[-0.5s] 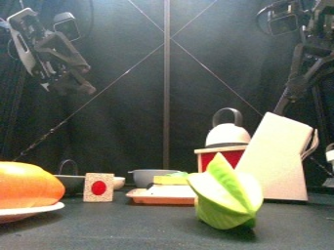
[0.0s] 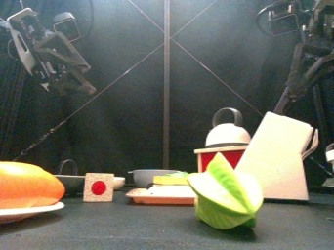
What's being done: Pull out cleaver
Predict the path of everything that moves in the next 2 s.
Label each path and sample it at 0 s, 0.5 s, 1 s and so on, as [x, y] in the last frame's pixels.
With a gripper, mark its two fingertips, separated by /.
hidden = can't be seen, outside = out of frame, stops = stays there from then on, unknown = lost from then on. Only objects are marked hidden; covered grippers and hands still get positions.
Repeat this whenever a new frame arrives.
white cleaver with black handle: [280, 140] [281, 136] [288, 121] [296, 103] [303, 89]
right gripper: [290, 93]/[288, 99] [291, 89]/[289, 93] [297, 71]/[295, 76] [305, 52]/[302, 57] [311, 38]/[308, 43]

